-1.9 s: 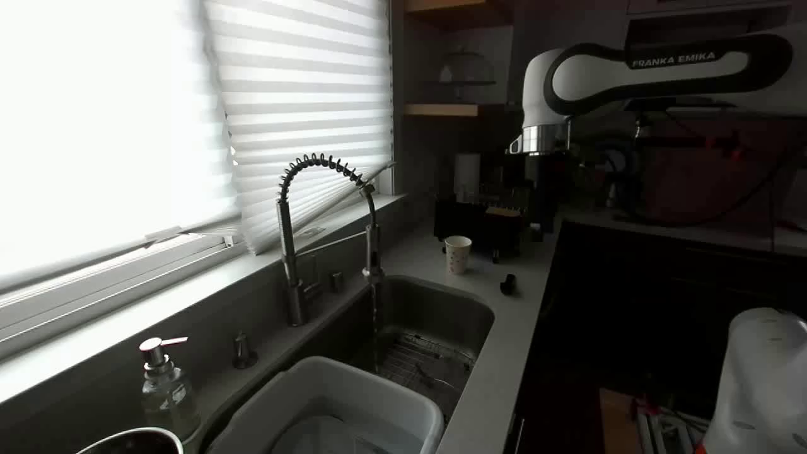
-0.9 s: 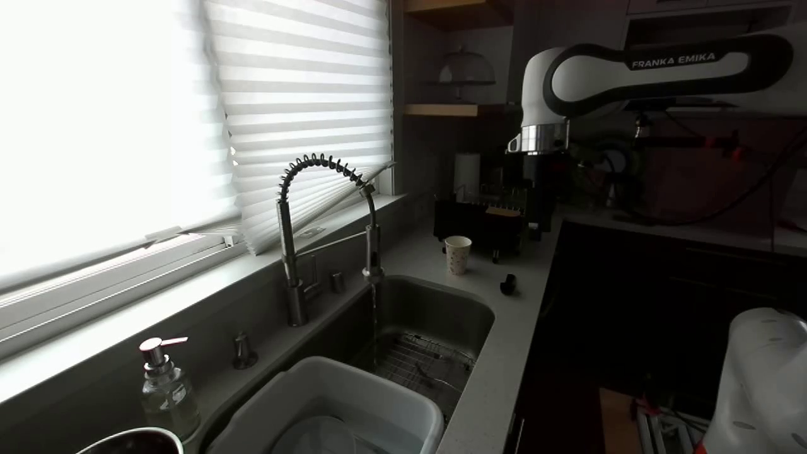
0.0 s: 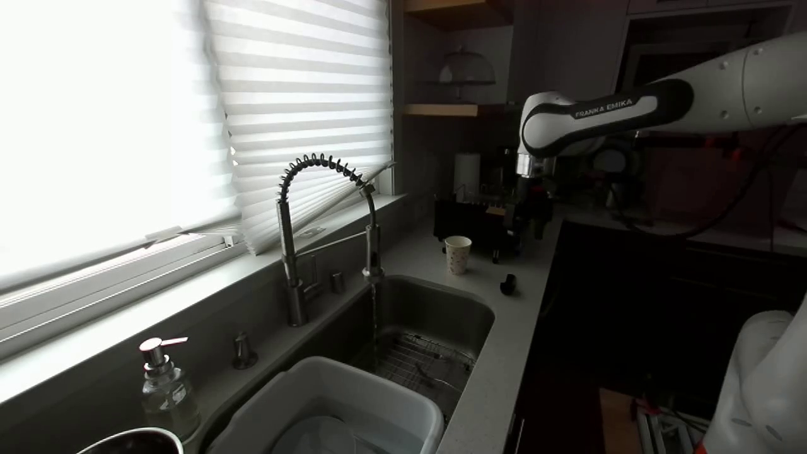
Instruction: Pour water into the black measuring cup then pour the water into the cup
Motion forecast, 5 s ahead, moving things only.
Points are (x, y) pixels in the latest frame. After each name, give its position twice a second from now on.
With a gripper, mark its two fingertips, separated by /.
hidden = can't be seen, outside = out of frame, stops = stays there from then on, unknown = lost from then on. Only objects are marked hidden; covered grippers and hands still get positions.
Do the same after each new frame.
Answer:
black measuring cup: (508, 285) (508, 285) (508, 285) (508, 285) (508, 285) (508, 285) (508, 285) (508, 285) (510, 286) (501, 287) (484, 289)
gripper: (537, 239)/(515, 245) (537, 254)/(509, 257) (540, 264)/(510, 264) (544, 270)/(515, 270) (544, 271)/(515, 271) (534, 273)/(505, 271) (526, 278)/(498, 276) (519, 281)/(501, 281) (513, 282)/(506, 282) (506, 284)/(499, 284) (484, 284)/(477, 283)

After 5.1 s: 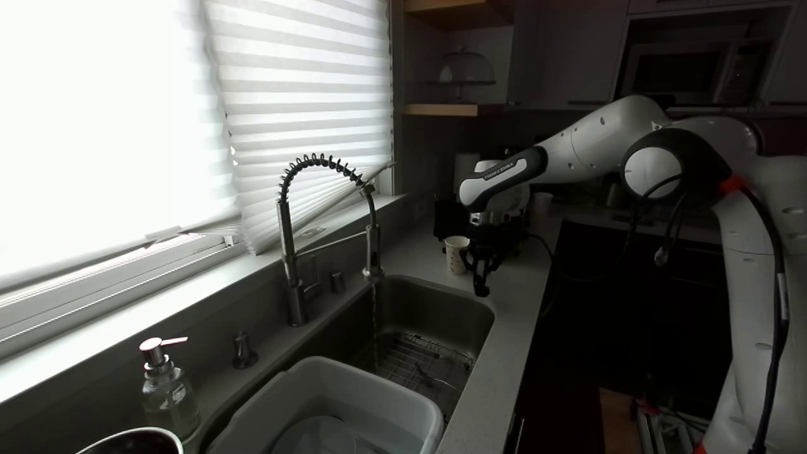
black measuring cup: (482, 289) (483, 289) (483, 289) (454, 293) (424, 297) (400, 301) (389, 301) (382, 302) stops
gripper: (484, 284)/(476, 283) (485, 284)/(477, 283) (485, 284)/(477, 284) (457, 285)/(449, 284) (423, 290)/(415, 289) (400, 294)/(393, 293) (392, 295)/(384, 293) (386, 296)/(378, 294) (387, 300)/(379, 297) (396, 303)/(388, 301) (395, 303)/(387, 301)

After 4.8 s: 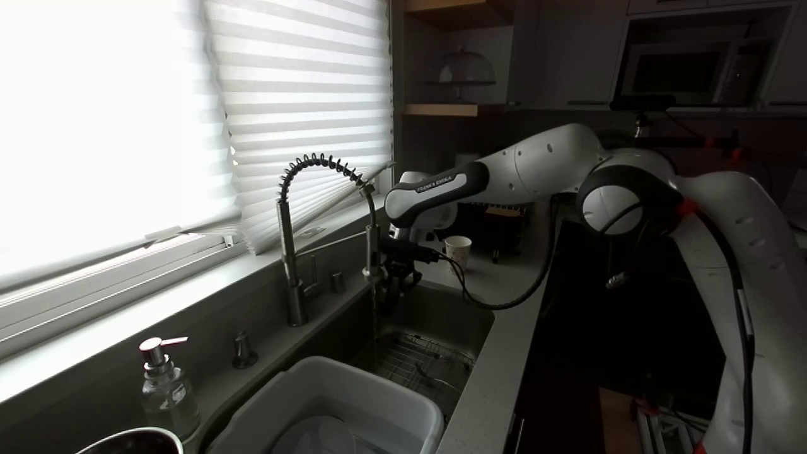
black measuring cup: (385, 306) (382, 308) (380, 309) (380, 308) (380, 308) (379, 308) (378, 310) (379, 310) (387, 307) (407, 288) (422, 270)
gripper: (397, 304)/(389, 302) (393, 302)/(385, 300) (399, 301)/(391, 300) (397, 301)/(389, 300) (392, 301)/(384, 300) (393, 303)/(385, 302) (392, 304)/(383, 303) (392, 305)/(384, 304) (399, 302)/(390, 301) (414, 282)/(405, 281) (439, 251)/(431, 251)

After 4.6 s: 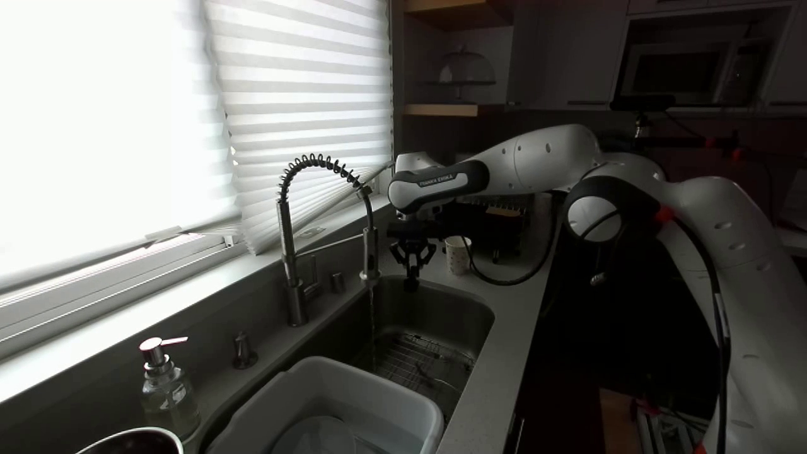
black measuring cup: (411, 284) (424, 267) (437, 250) (449, 232) (455, 213) (459, 201) stops
gripper: (418, 276)/(410, 276) (443, 245)/(436, 245) (455, 229)/(448, 229) (456, 227)/(449, 227) (469, 212)/(462, 211) (469, 209)/(462, 209) (463, 208)/(456, 207) stops

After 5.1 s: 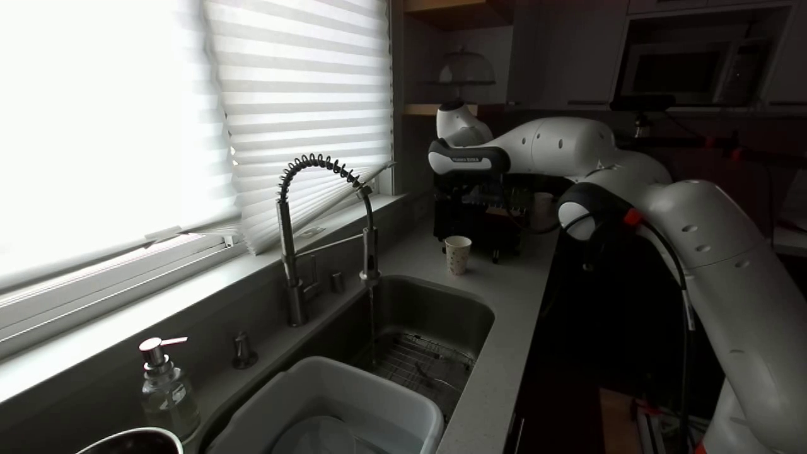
black measuring cup: (459, 201) (463, 204) (466, 207) (470, 209) (474, 212) (478, 214) (481, 219) stops
gripper: (461, 202)/(454, 202) (461, 202)/(454, 202) (461, 203)/(454, 204) (463, 200)/(456, 202) (462, 197)/(455, 199) (464, 197)/(457, 199) (464, 194)/(458, 196) (465, 192)/(458, 194) (468, 191)/(461, 192) (476, 198)/(469, 200) (486, 205)/(480, 205)

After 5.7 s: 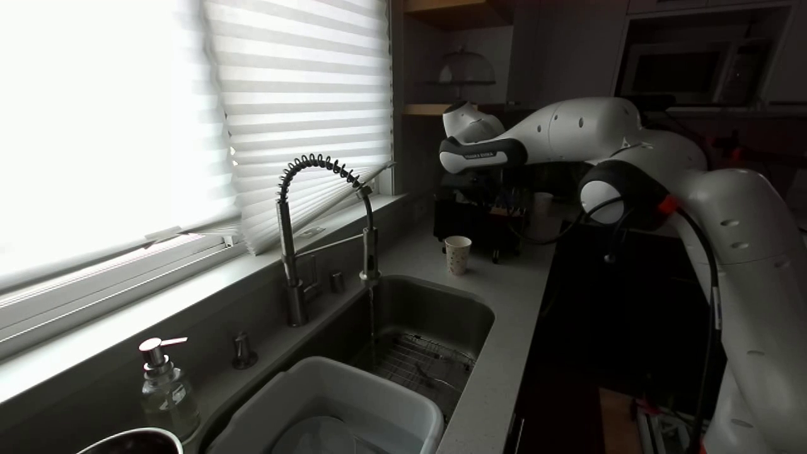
black measuring cup: (474, 221) (474, 227) (478, 242) (486, 256) (494, 264) (501, 271) (506, 277) (506, 282) stops
gripper: (490, 210)/(484, 210) (487, 220)/(480, 220) (494, 234)/(487, 234) (497, 251)/(490, 250) (505, 263)/(498, 263) (509, 267)/(502, 267) (513, 274)/(506, 274) (513, 279)/(505, 279) (513, 277)/(499, 277) (511, 250)/(483, 250) (507, 217)/(478, 224)

